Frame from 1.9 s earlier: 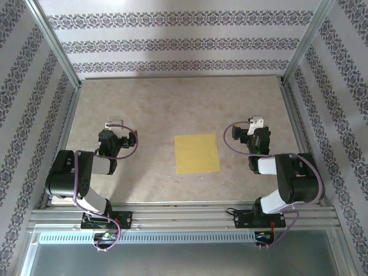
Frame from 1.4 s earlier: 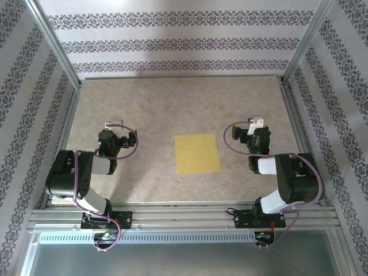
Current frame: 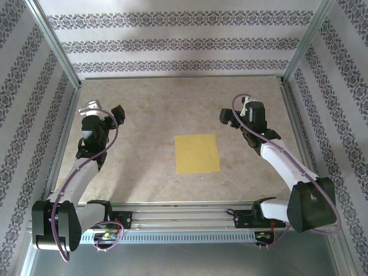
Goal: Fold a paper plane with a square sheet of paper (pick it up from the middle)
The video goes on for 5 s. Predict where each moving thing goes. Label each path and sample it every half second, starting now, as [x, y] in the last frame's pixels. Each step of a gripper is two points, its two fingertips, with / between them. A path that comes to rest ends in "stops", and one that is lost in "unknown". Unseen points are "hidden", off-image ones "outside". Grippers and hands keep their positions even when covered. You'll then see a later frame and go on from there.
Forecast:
yellow sheet of paper: [197, 154] [197, 154] [185, 156] [175, 154] [173, 154] stops
robot's left gripper: [97, 113]/[117, 107] [118, 132]/[133, 124] [123, 136]/[138, 126] [145, 147]/[162, 140] [166, 148]/[185, 144] [170, 149]/[186, 147] [167, 152]/[182, 152] [167, 153]/[181, 152] stops
robot's right gripper: [224, 112]/[243, 116] [202, 143]/[216, 149] [191, 150]/[205, 157] [178, 143]/[191, 151] [209, 128]/[224, 138] [218, 129]/[233, 139] [218, 131]/[233, 141] stops

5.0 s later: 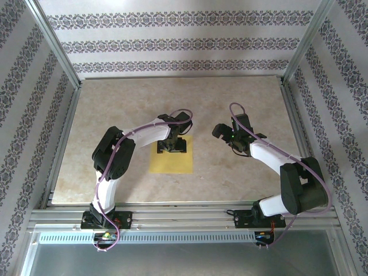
yellow sheet of paper: [171, 154] [171, 154] [170, 155] [170, 155] [170, 155] [176, 150] [181, 145] [175, 150] [172, 152] stops
robot's left gripper: [164, 152]/[180, 152] [165, 155]/[178, 155] [164, 156]/[178, 156] [163, 157]/[178, 157] [164, 159]/[176, 160] [169, 158]/[175, 158] [174, 145]/[178, 143] [167, 155]/[171, 152] [165, 156]/[168, 153] [163, 156]/[167, 152] [154, 151]/[164, 146]
robot's right gripper: [217, 132]/[232, 142] [217, 132]/[232, 142] [217, 132]/[232, 142] [217, 132]/[232, 142] [217, 133]/[232, 142] [216, 132]/[232, 141] [208, 130]/[223, 138] [194, 133]/[206, 139] [179, 144]/[185, 147] [175, 147]/[179, 149] [175, 147]/[179, 149]

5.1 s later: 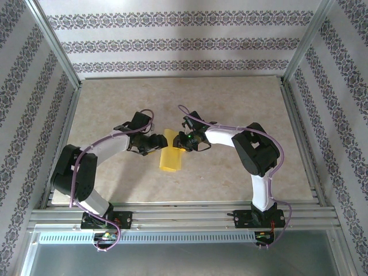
robot's left gripper: [155, 151]/[166, 147] [157, 155]/[168, 152] stops
robot's right gripper: [174, 147]/[179, 149] [173, 148]/[177, 149] [177, 142]/[181, 144] [180, 144]/[186, 147] [181, 140]/[187, 143] [181, 140]/[187, 143] [181, 141]/[187, 144] [180, 143]/[185, 145] [175, 146]/[176, 147] [174, 150]/[174, 150] [174, 150]/[174, 150]

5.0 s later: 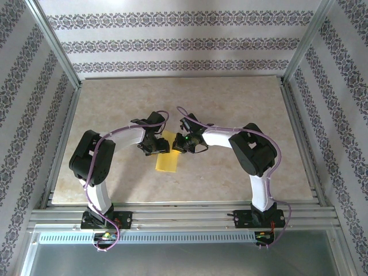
robot's left gripper: [156, 154]/[166, 153] [161, 149]/[165, 148] [166, 153]/[167, 153] [162, 155]/[162, 155] [160, 155]/[160, 155] [161, 154]/[161, 154] [160, 159]/[160, 159] [158, 163]/[158, 163] [155, 165]/[156, 165] [158, 167]/[159, 167] [155, 168]/[155, 168]

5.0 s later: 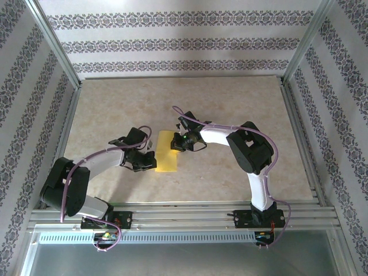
robot's left gripper: [155, 168]/[155, 168] [167, 154]/[167, 154] [165, 158]/[165, 158] [165, 158]/[165, 158] [165, 158]/[165, 158] [165, 158]/[166, 158] [166, 159]/[166, 159] [165, 159]/[166, 159] [165, 158]/[166, 158] [166, 158]/[166, 158] [168, 151]/[169, 150]
robot's right gripper: [173, 150]/[173, 150] [179, 150]/[179, 151] [179, 150]/[179, 150] [179, 150]/[179, 150] [171, 142]/[171, 142] [164, 145]/[164, 145] [166, 141]/[166, 141] [169, 129]/[169, 129] [176, 142]/[176, 142] [177, 152]/[177, 152] [177, 152]/[177, 152]

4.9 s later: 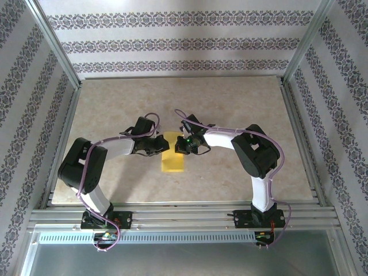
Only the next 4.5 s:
robot's left gripper: [168, 149]/[169, 149] [163, 149]/[164, 148] [166, 140]/[167, 139] [166, 144]/[167, 143] [160, 131]/[162, 130] [168, 139]/[169, 138] [166, 136]/[168, 135] [162, 131]/[164, 130] [166, 132]/[168, 131] [158, 128]/[162, 126]

